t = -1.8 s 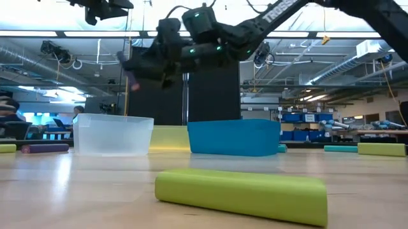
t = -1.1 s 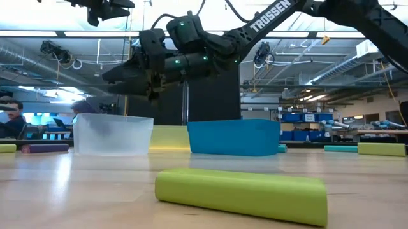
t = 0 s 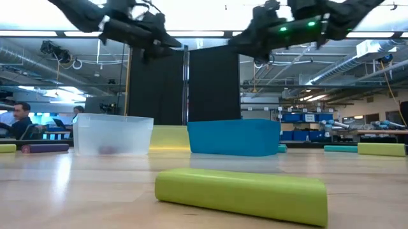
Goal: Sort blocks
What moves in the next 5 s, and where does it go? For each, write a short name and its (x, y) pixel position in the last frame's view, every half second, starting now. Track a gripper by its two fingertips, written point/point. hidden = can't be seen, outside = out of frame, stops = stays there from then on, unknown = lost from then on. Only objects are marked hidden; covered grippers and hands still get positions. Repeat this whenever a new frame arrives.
robot's left gripper: (179, 53)/(183, 46) (215, 70)/(219, 65) (239, 86)/(243, 82) (246, 102)/(250, 99) (251, 117)/(256, 115) (249, 126)/(255, 124) (247, 134)/(256, 132) (237, 145)/(246, 145) (238, 145)/(247, 146) (238, 148)/(244, 149) (237, 148)/(242, 149)
robot's right gripper: (229, 44)/(233, 50) (266, 40)/(271, 47) (280, 30)/(285, 37) (285, 29)/(289, 36) (285, 29)/(289, 36) (285, 29)/(289, 35) (285, 29)/(289, 36) (285, 30)/(289, 37) stops

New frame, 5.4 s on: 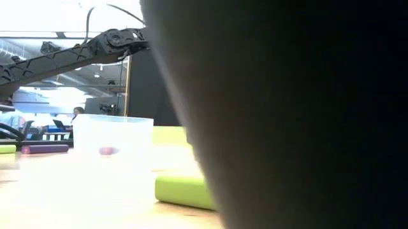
robot's left gripper: (237, 147)/(242, 148) (238, 147)/(242, 147) (237, 146)/(241, 146) (237, 146)/(241, 147) (237, 146)/(240, 146) (241, 130)/(245, 130) (244, 98)/(245, 97) (233, 106)/(234, 105) (234, 107)/(237, 105) (226, 34)/(230, 30) (171, 45)/(178, 40)
robot's right gripper: (285, 32)/(290, 39) (285, 32)/(289, 39) (285, 32)/(290, 39) (285, 33)/(290, 39) (285, 33)/(290, 39) (285, 34)/(290, 40) (285, 34)/(290, 40) (285, 34)/(291, 39) (285, 33)/(291, 39) (285, 33)/(290, 39) (283, 52)/(289, 57)

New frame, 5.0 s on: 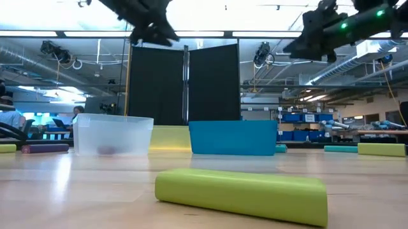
lime green block: (382, 149) (382, 149) (382, 149) (382, 149) (382, 149) (382, 149) (382, 149) (382, 149) (385, 151) (393, 153) (396, 153)
robot's left gripper: (171, 45)/(178, 40) (144, 57)/(152, 52) (135, 69)/(143, 66) (146, 48)/(153, 46) (153, 49)/(162, 49) (155, 50)/(164, 49) (158, 49)/(167, 47) (161, 48)/(170, 45) stops
robot's right gripper: (283, 52)/(289, 57) (285, 76)/(293, 78) (310, 104)/(316, 105) (307, 101)/(308, 100) (312, 115)/(319, 116) (341, 122)/(348, 123) (366, 123)/(376, 123) (369, 139)/(378, 135) (368, 153)/(377, 147) (371, 157)/(378, 154) (382, 156)/(387, 154)

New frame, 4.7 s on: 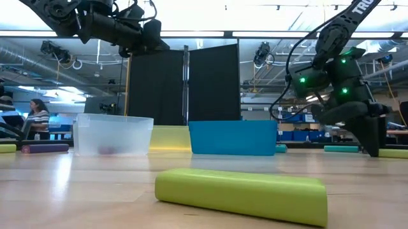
lime green block: (395, 153) (397, 153) (368, 144) (326, 128) (282, 104) (233, 92) (193, 96) (177, 108) hidden hidden hidden
robot's left gripper: (161, 51)/(169, 48) (161, 51)/(169, 48) (161, 51)/(169, 48) (161, 51)/(169, 48) (161, 51)/(169, 48) (161, 49)/(170, 46) (159, 43)/(168, 40) (159, 45)/(167, 42) (150, 46)/(158, 44) (145, 59)/(149, 52) (106, 48)/(100, 30)
robot's right gripper: (378, 157)/(384, 154) (377, 157)/(381, 155) (359, 153)/(363, 152) (310, 123)/(315, 124) (273, 91)/(276, 94) (225, 77)/(228, 80) (185, 81)/(188, 84) (172, 92)/(176, 97) (181, 84)/(185, 89) (211, 67)/(215, 73) (227, 59)/(231, 65)

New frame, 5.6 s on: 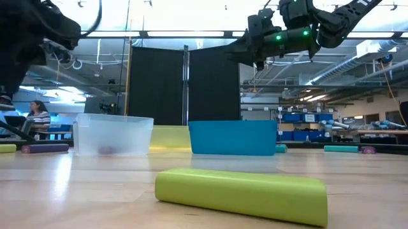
purple block: hidden hidden hidden hidden hidden hidden (79, 69) (119, 108) (120, 144) (119, 149) (119, 149)
robot's left gripper: (11, 94)/(0, 86) outside outside outside outside outside (109, 57)/(111, 54) (124, 102)/(127, 102) (126, 103)/(134, 102) (141, 70)/(151, 65) (151, 57)/(161, 52)
robot's right gripper: (222, 50)/(225, 56) (222, 50)/(225, 56) (222, 50)/(225, 56) (222, 50)/(225, 56) (222, 50)/(225, 56) (222, 51)/(225, 56) (222, 48)/(225, 54) (221, 47)/(224, 53) (221, 48)/(224, 54) (228, 19)/(223, 30) outside/(225, 1)

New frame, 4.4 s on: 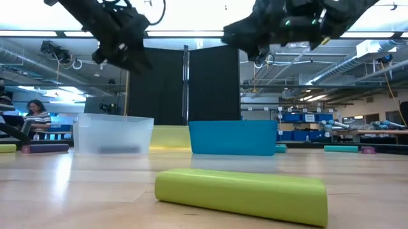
lime green block: (241, 196) (241, 196) (241, 196) (241, 196) (241, 196) (241, 196) (240, 193) (240, 187) (243, 184) (228, 133) (200, 62)
robot's left gripper: (141, 73)/(152, 69) (148, 61)/(158, 56) (155, 51)/(165, 45) (157, 50)/(167, 44) (157, 52)/(166, 46) (157, 52)/(166, 46) (157, 52)/(166, 47) (157, 52)/(166, 47) (157, 52)/(166, 47) (158, 51)/(166, 46) (151, 33)/(159, 27)
robot's right gripper: (224, 28)/(221, 38) outside/(224, 2) outside/(219, 8) (263, 31)/(242, 87) (267, 111)/(248, 145) (243, 205)/(238, 190) outside/(248, 212) outside/(263, 221) outside/(256, 216) (242, 139)/(238, 135) (190, 48)/(193, 49)

